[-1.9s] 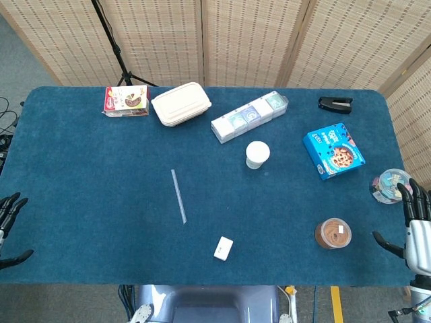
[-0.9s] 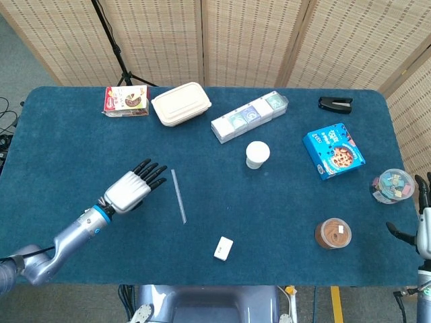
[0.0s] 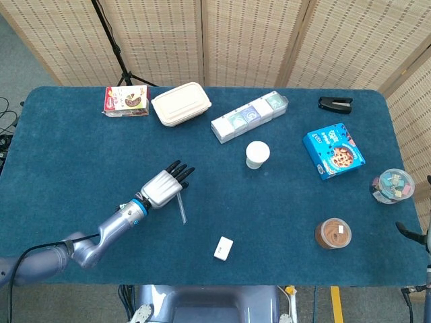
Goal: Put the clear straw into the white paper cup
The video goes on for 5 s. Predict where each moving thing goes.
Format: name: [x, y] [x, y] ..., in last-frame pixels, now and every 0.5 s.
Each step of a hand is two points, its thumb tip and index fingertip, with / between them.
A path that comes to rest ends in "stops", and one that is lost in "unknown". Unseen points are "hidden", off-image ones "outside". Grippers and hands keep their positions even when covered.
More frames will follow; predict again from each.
clear straw: [178, 196] [178, 196] [179, 198] [182, 201] [195, 209] [221, 218] [243, 217] [250, 211] stops
left robot hand: [188, 184]/[195, 168] [190, 184]/[196, 168] [190, 185]/[198, 168] [192, 188]/[201, 169] [202, 193]/[211, 174] [227, 198]/[235, 180] [242, 213]/[258, 186] [225, 214]/[248, 178] [171, 202]/[193, 157] [105, 203]/[108, 152] [55, 208]/[40, 154]
right robot hand: [397, 223]/[428, 176] [397, 224]/[429, 177] [396, 224]/[428, 177] [395, 225]/[427, 177] [394, 225]/[425, 178] [395, 225]/[427, 177] [396, 226]/[428, 178] [395, 225]/[426, 177] [389, 220]/[416, 173] [352, 207]/[369, 165] [310, 197]/[318, 160]

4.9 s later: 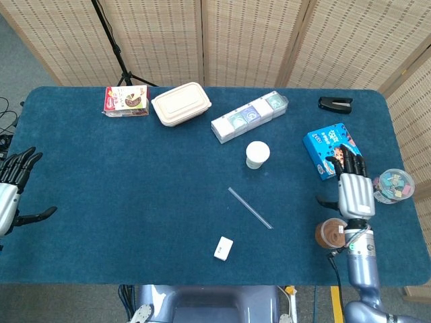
left robot hand: [57, 208]/[42, 154] [50, 207]/[34, 152] [51, 206]/[35, 151] [48, 207]/[32, 151] [50, 208]/[34, 153] [50, 208]/[34, 153] [51, 209]/[37, 154] stops
right robot hand: [317, 196]/[326, 158] [286, 200]/[291, 167] [270, 203]/[275, 175] [256, 205]/[261, 178] [246, 207]/[253, 185] [251, 207]/[258, 186] [249, 209]/[256, 190] [247, 211]/[255, 193] [248, 211]/[255, 196] [250, 208]/[254, 198] [251, 207]/[253, 199]

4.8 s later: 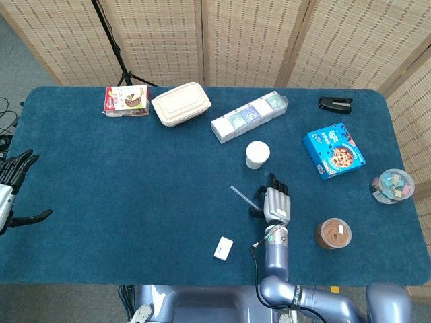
clear straw: [252, 204] [252, 203] [255, 203] [258, 198] [270, 181] [283, 149] [256, 133] [235, 133] [234, 137] [239, 140] [244, 143]
right robot hand: [251, 208]/[254, 199] [251, 207]/[253, 200] [252, 205]/[253, 201] [257, 201]/[258, 196] [271, 184]/[270, 179] [284, 153]/[284, 147] [257, 136]/[256, 130] [237, 136]/[236, 131] [235, 139]/[234, 134] [239, 142]/[238, 136] [245, 143]/[242, 135]

